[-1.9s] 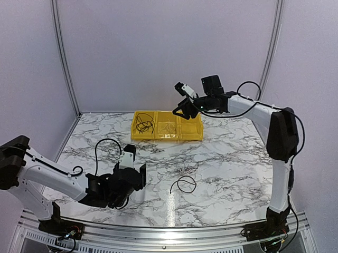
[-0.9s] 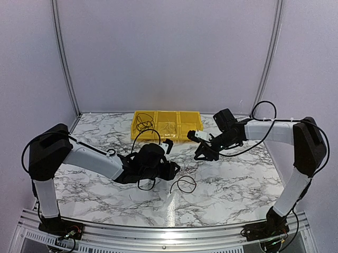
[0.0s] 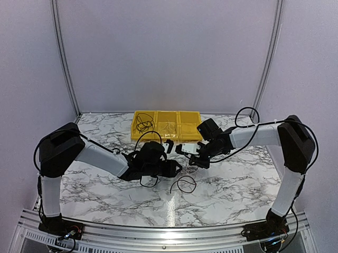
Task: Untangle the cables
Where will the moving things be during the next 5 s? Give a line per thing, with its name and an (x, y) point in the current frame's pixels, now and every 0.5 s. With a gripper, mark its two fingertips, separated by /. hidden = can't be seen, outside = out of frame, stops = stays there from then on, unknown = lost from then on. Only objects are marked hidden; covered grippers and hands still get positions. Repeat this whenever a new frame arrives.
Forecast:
white cable: (186, 168) (187, 167) (187, 163) (192, 151) (179, 123) (178, 131) (172, 134) (169, 125) (168, 127) stops
white cable: (185, 170) (187, 169) (189, 169) (188, 162) (182, 172) stops
robot's left gripper: (174, 167)/(181, 168) (183, 162)/(188, 162) (186, 160)/(186, 160) (192, 148)/(193, 148) (172, 166)/(175, 166) (158, 161)/(163, 161) (140, 159)/(147, 160) (134, 163)/(141, 164) (139, 164)/(145, 164) (138, 164)/(145, 164) (136, 164)/(148, 165)
robot's right gripper: (190, 164)/(190, 162) (189, 158)/(189, 158) (183, 147)/(183, 147) (192, 132)/(192, 132) (197, 112)/(197, 112) (193, 121)/(193, 120) (184, 121)/(184, 121) (179, 111)/(179, 111) (174, 114)/(174, 114) (170, 119)/(174, 115) (170, 120)/(175, 114)

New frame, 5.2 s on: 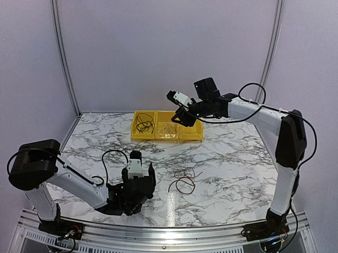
white cable: (182, 172) (182, 172) (182, 172) (182, 172) (182, 172) (181, 171) (176, 157) (174, 148) stops
thin red cable: (187, 175) (187, 175) (187, 175) (187, 175) (187, 175) (187, 175) (175, 165) (170, 160) (173, 164) (171, 166) (170, 166)
robot's left gripper: (135, 164)/(152, 165) (144, 160)/(158, 162) (145, 161)/(159, 164) (143, 162)/(159, 164) (142, 162)/(158, 164) (141, 162)/(157, 164) (139, 163)/(155, 166) (150, 152)/(165, 157) (159, 145)/(174, 148) (161, 143)/(175, 145) (163, 143)/(177, 144)
robot's right gripper: (172, 121)/(177, 114) (181, 158)/(183, 153) (176, 167)/(177, 162) (174, 166)/(175, 162) (173, 169)/(174, 165) (173, 166)/(174, 166) (173, 152)/(173, 152) (172, 140)/(172, 140) (174, 135)/(174, 135) (173, 139)/(173, 139) (173, 140)/(173, 140)

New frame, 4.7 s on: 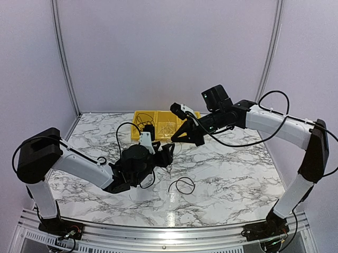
white cable: (173, 148) (174, 148) (181, 145) (184, 145) (183, 146) (182, 145) (178, 143) (178, 144) (178, 145) (179, 145) (183, 141)
thin red cable: (167, 166) (171, 166) (177, 170) (180, 171) (181, 169) (181, 167) (177, 167) (177, 168) (177, 170) (178, 170) (182, 166)
robot's left gripper: (160, 143)/(174, 144) (163, 146)/(176, 147) (165, 156)/(173, 157) (158, 154)/(168, 155) (166, 143)/(178, 148) (170, 137)/(179, 140) (173, 134)/(181, 136) (166, 137)/(176, 139) (168, 135)/(175, 137) (152, 142)/(152, 142) (149, 146)/(154, 145)
robot's right gripper: (172, 140)/(172, 140) (174, 141)/(174, 141) (184, 133)/(184, 133) (184, 134)/(184, 134) (182, 135)/(182, 134) (181, 135)/(181, 135) (180, 137)/(180, 137) (179, 138)/(179, 138) (178, 140)/(178, 140) (180, 137)/(180, 137) (187, 133)/(187, 133)

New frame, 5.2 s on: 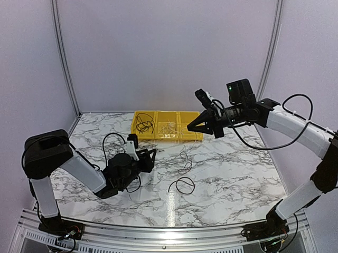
white cable: (186, 139) (186, 139) (186, 139) (185, 140) (185, 138) (185, 119) (182, 106) (177, 111) (177, 116) (176, 116) (176, 100)
thin red cable: (185, 163) (186, 163) (187, 163) (187, 162) (193, 170) (194, 159) (188, 147) (179, 148) (173, 154) (179, 156) (183, 161)
robot's left gripper: (148, 151)/(156, 151) (174, 156)/(184, 162) (176, 151)/(187, 156) (182, 148)/(192, 152) (194, 152)/(200, 155) (199, 149)/(200, 149) (188, 164)/(193, 167) (171, 164)/(181, 168) (167, 156)/(180, 161) (176, 143)/(184, 145) (183, 149)/(183, 150)
robot's right gripper: (188, 128)/(188, 128) (188, 129)/(188, 129) (187, 130)/(187, 130) (187, 131)/(187, 131) (185, 135)/(185, 135) (189, 109)/(189, 108) (188, 78)/(188, 78) (179, 88)/(179, 88) (179, 95)/(179, 95) (178, 97)/(178, 97) (181, 74)/(181, 73)

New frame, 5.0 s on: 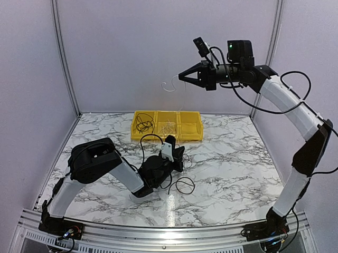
white cable: (176, 100) (173, 107) (170, 115) (168, 128) (168, 128) (168, 128) (168, 128) (168, 128) (168, 128) hidden hidden
thin red cable: (183, 160) (177, 165) (170, 170) (170, 170) (170, 167) (170, 157) (169, 157) (169, 152) (171, 145) (183, 131) (194, 118)
robot's left gripper: (183, 148)/(183, 148) (174, 163)/(174, 163) (171, 163)/(171, 163) (170, 162)/(170, 162) (171, 160)/(171, 160) (171, 146)/(171, 146) (171, 147)/(171, 147) (161, 146)/(161, 146) (148, 144)/(148, 144) (171, 125)/(172, 125) (187, 99)/(187, 99)
robot's right gripper: (180, 77)/(180, 77) (187, 59)/(187, 59) (172, 93)/(173, 93) (169, 117)/(172, 114) (184, 115)/(187, 109) (181, 162)/(181, 155) (176, 166)/(175, 162) (180, 160)/(180, 160) (196, 141)/(196, 141) (200, 117)/(200, 117) (199, 119)/(201, 119)

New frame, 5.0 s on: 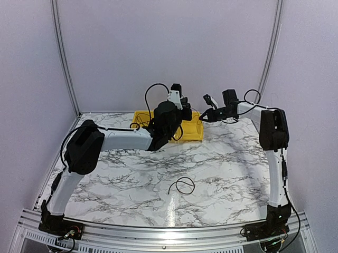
thin red cable: (194, 117) (194, 127) (195, 129) (193, 132) (192, 130) (190, 119) (192, 123) (190, 128) stops
robot's left gripper: (186, 100)/(187, 100) (189, 106)/(189, 106) (190, 110)/(190, 110) (189, 114)/(189, 114) (188, 110)/(189, 110) (164, 130)/(175, 131) (165, 161)/(176, 164) (160, 164)/(170, 168) (167, 173)/(175, 179) (174, 188)/(178, 192) (174, 184)/(177, 186)
robot's right gripper: (200, 119)/(201, 119) (204, 114)/(208, 114) (199, 118)/(204, 116) (196, 121)/(198, 121) (194, 127)/(195, 127) (194, 111)/(194, 111) (194, 119)/(196, 119) (201, 116)/(205, 115) (201, 144)/(204, 140) (201, 147)/(202, 141) (197, 163)/(196, 156)

